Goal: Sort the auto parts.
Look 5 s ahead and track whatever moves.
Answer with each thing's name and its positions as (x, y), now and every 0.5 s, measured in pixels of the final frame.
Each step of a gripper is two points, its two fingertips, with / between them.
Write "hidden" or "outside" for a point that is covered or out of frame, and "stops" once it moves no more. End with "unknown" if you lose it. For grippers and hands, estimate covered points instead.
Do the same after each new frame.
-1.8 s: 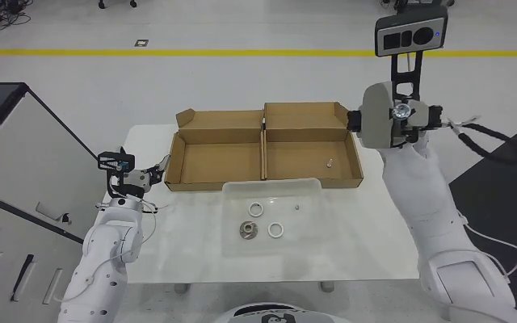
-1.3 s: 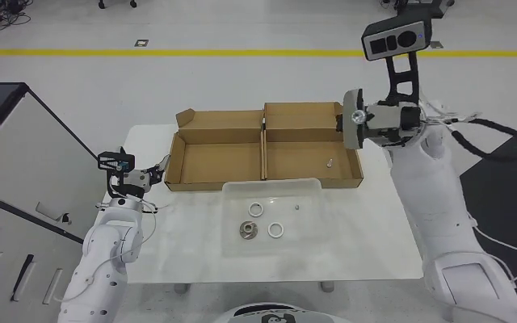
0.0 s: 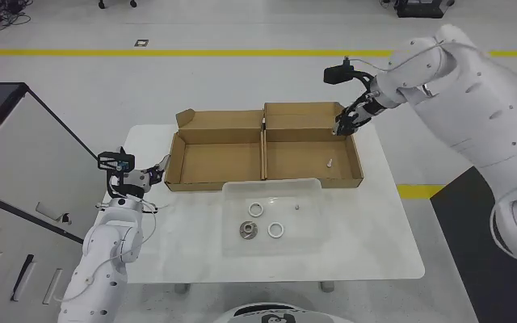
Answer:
small silver bolt: (334, 132) (335, 134) (326, 143) (317, 153) (311, 159) (309, 163) (320, 161) (321, 162) (322, 163) hidden hidden
robot's right gripper: (338, 132)/(338, 131) (341, 131)/(341, 131) (332, 143)/(333, 142) (320, 152)/(321, 152) (315, 159)/(315, 159) (308, 164)/(320, 162) (294, 148)/(324, 142) (282, 138)/(316, 121) (277, 149)/(308, 125) (278, 155)/(309, 129) (277, 194)/(291, 150)

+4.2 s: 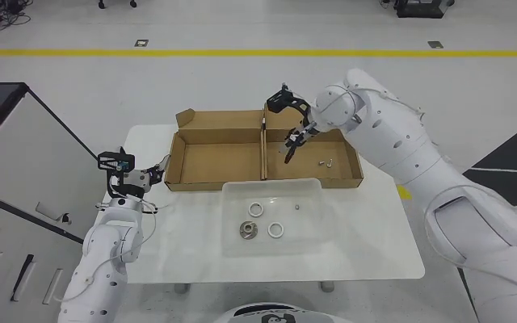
robot's right gripper: (278, 155)/(309, 129) (275, 166)/(299, 131) (283, 211)/(294, 165) (293, 230)/(300, 184) (296, 235)/(301, 191) (294, 235)/(300, 193) (293, 230)/(298, 198) (291, 220)/(295, 200) (293, 218)/(298, 201) (296, 215)/(299, 204) (299, 211)/(299, 210)

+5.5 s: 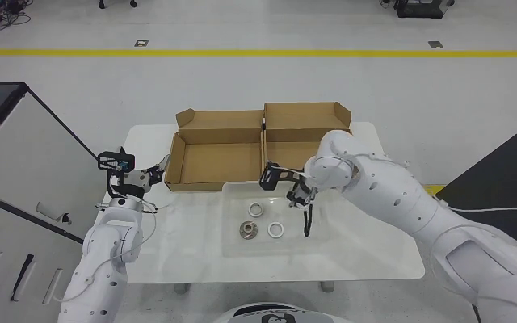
small silver bolt: (290, 206) (284, 191) (287, 170) (301, 141) (343, 121) (364, 120) (347, 119) (319, 117) (373, 112) (358, 118) (353, 123)
robot's right gripper: (294, 203)/(294, 203) (288, 188)/(288, 188) (284, 181)/(284, 181) (301, 145)/(301, 145) (338, 125)/(336, 125) (352, 126)/(351, 126) (389, 120)/(388, 120) (316, 123)/(315, 123) (388, 120)/(387, 120) (326, 128)/(325, 128) (361, 130)/(360, 130)

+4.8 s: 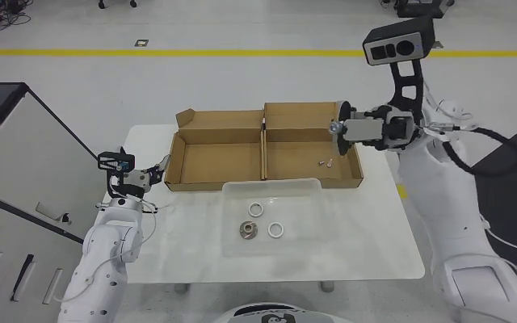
small silver bolt: (334, 128) (381, 115) (381, 115) (381, 115) (405, 107) (372, 109) (338, 111) (342, 125) (336, 138) (325, 145) (314, 152)
robot's right gripper: (329, 134)/(328, 134) (371, 124)/(370, 124) (371, 124)/(370, 124) (371, 124)/(370, 124) (392, 116)/(391, 116) (384, 116)/(382, 116) (346, 113)/(346, 113) (346, 125)/(346, 125) (342, 139)/(342, 138) (337, 139)/(337, 139) (320, 150)/(321, 150)

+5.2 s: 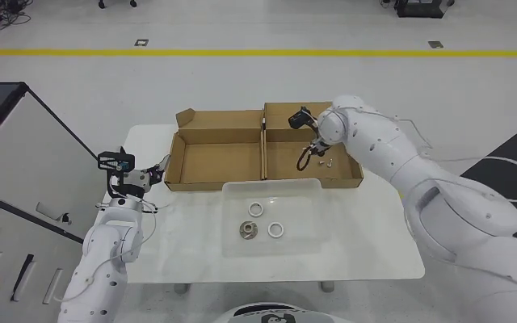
robot's left gripper: (118, 150)/(170, 156) (118, 150)/(170, 156) (118, 150)/(170, 156) (118, 150)/(170, 156) (118, 150)/(170, 156) (118, 150)/(170, 156) (118, 150)/(170, 156) (118, 150)/(170, 156) (120, 144)/(173, 153) (195, 135)/(233, 179) (258, 153)/(273, 208)
robot's right gripper: (316, 152)/(316, 152) (317, 158)/(317, 158) (309, 163)/(325, 156) (292, 142)/(320, 132) (284, 123)/(307, 110) (280, 127)/(295, 112) (327, 139)/(328, 129) (363, 138)/(349, 133) stops

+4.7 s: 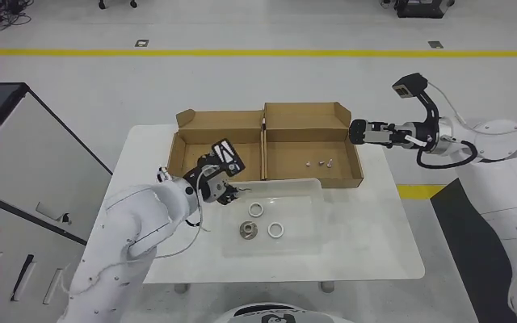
robot's left gripper: (220, 144)/(250, 193) (274, 158)/(283, 213) (282, 174)/(282, 225) (278, 185)/(279, 234) (279, 197)/(279, 240) (278, 207)/(277, 237) (276, 210)/(276, 231) (275, 214)/(274, 231) (275, 217)/(275, 233) (276, 216)/(275, 231) (277, 225)/(277, 225)

